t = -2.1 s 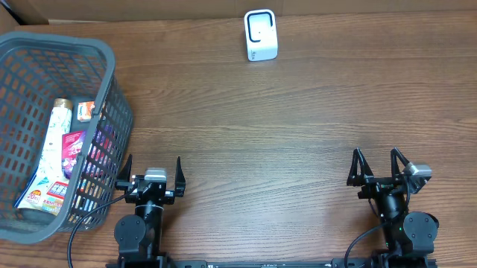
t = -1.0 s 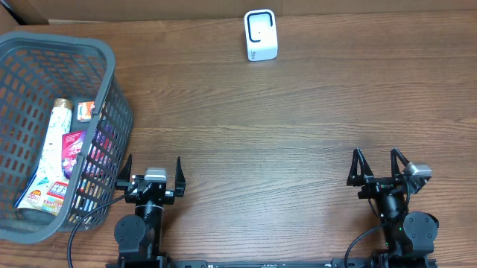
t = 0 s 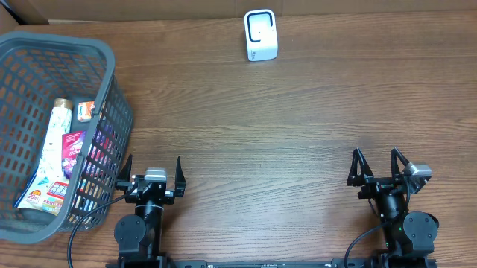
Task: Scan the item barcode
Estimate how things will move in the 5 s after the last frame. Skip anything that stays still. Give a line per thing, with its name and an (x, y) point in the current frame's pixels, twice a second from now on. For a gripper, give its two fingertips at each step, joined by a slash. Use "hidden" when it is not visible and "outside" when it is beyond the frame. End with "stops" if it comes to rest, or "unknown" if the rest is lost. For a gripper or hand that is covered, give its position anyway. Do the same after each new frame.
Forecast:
pink and purple pack: (84, 152) (84, 152) hidden hidden hidden hidden (84, 152) (84, 152) (56, 111) (64, 78) (217, 116)
robot's left gripper: (133, 156)/(174, 158) (144, 151)/(185, 159) (152, 144)/(195, 160) (130, 73)/(180, 89) (61, 86)/(112, 77) outside/(23, 85) (37, 148)/(60, 117) (69, 173)/(89, 145) (72, 152)/(72, 151) (41, 61)/(42, 60) (216, 123)/(217, 123)

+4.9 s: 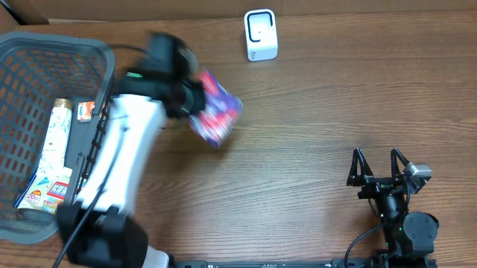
pink and purple pack: (213, 108) (234, 147) stops
white tube with gold cap: (56, 139) (56, 139) (56, 139) (56, 139) (56, 139) (60, 138) (65, 136) (71, 132) (73, 45) (247, 87) (289, 156)
robot's left gripper: (202, 107)/(203, 107) (205, 143)/(238, 142) (24, 94)/(79, 72) outside/(39, 107) (21, 142)/(63, 133) (39, 147)/(74, 143) (62, 139)/(65, 139) (75, 135)/(75, 135) (77, 57)/(77, 57) (250, 96)/(250, 96) (285, 153)/(290, 156)

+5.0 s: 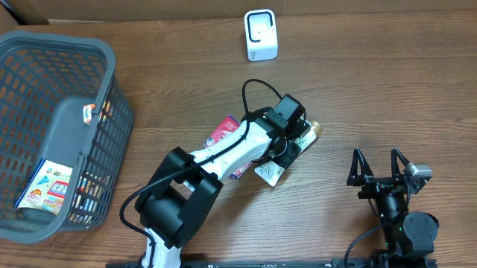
pink and purple pack: (233, 147) (229, 144) (229, 144) (229, 144) (229, 144) (229, 144) (229, 144) (229, 144) (229, 144) (218, 143) (213, 142)
cream packet with blue edges: (51, 188) (51, 188) (51, 188) (51, 188) (50, 188) (48, 184) (60, 153) (132, 96) (256, 115) (271, 138) (265, 146)
robot's left gripper: (285, 153)/(290, 156) (176, 51)/(220, 57) outside/(4, 115) (45, 203)/(60, 165) (67, 219)/(80, 184) (74, 203)/(74, 203) (12, 154)/(12, 154) (112, 105)/(113, 105) (256, 122)/(256, 122) (245, 146)/(269, 154) (129, 62)/(186, 59)

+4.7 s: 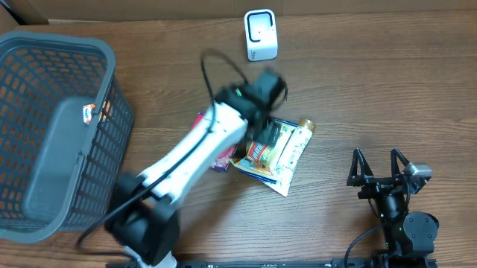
small orange packet: (96, 112) (96, 112) (96, 112) (107, 110) (107, 112) (107, 112) (107, 112) (107, 112) (107, 112) hidden hidden
robot's left gripper: (234, 122)/(269, 132) (33, 113)/(90, 87) (40, 120)/(84, 101) (45, 125)/(86, 109) (19, 113)/(62, 100) (65, 120)/(98, 114) (88, 116)/(119, 113) (93, 117)/(123, 115) (94, 117)/(120, 114) (96, 117)/(115, 115) (93, 121)/(109, 117)

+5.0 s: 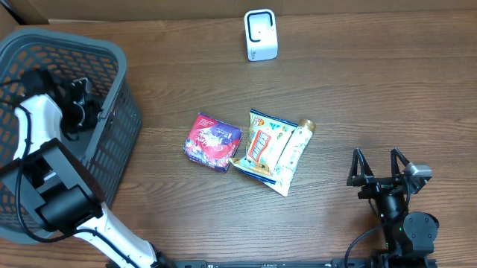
small orange packet: hidden (70, 80) (119, 62) (210, 69) (317, 129) (294, 149) stops
robot's left gripper: (93, 121)/(109, 117) (61, 95)/(79, 91) (78, 68)/(97, 64) (240, 71)/(258, 82) (298, 121)/(313, 134) (287, 131)/(312, 154) (273, 55)/(311, 86) (184, 42)/(237, 65) (165, 21)/(224, 42) (132, 31)/(196, 48) (128, 43)/(191, 59)
robot's right gripper: (355, 150)/(391, 149) (355, 150)/(391, 149) (355, 150)/(391, 149) (355, 150)/(391, 149) (355, 150)/(391, 149) (355, 150)/(391, 149) (355, 150)/(391, 149) (355, 150)/(391, 149) (358, 153)/(391, 151) (337, 134)/(367, 145) (285, 148)/(310, 151)

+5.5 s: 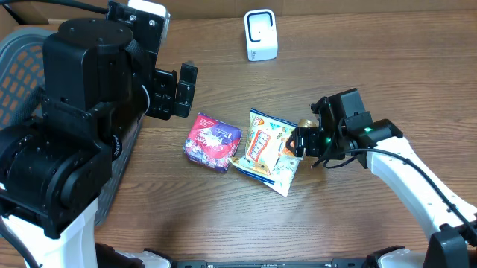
small orange packet: (293, 147) (293, 147) (293, 147) (293, 147) (294, 140) (295, 131) (295, 131) (296, 137) (298, 115) (285, 62) (262, 39)
robot's left gripper: (125, 49)/(188, 66) (125, 50)/(187, 66) (125, 52)/(187, 68) (123, 53)/(185, 69) (123, 53)/(185, 70) (121, 52)/(184, 68) (93, 28)/(163, 36) (98, 28)/(165, 37) (107, 34)/(170, 45) (107, 45)/(169, 55) (107, 47)/(170, 53)
robot's right gripper: (287, 147)/(313, 149) (286, 143)/(308, 144) (290, 147)/(305, 148) (290, 151)/(303, 152) (294, 153)/(297, 153) (298, 152)/(300, 152) (300, 109)/(302, 108) (301, 134)/(303, 131) (300, 126)/(301, 123) (281, 69)/(282, 69) (263, 36)/(263, 38)

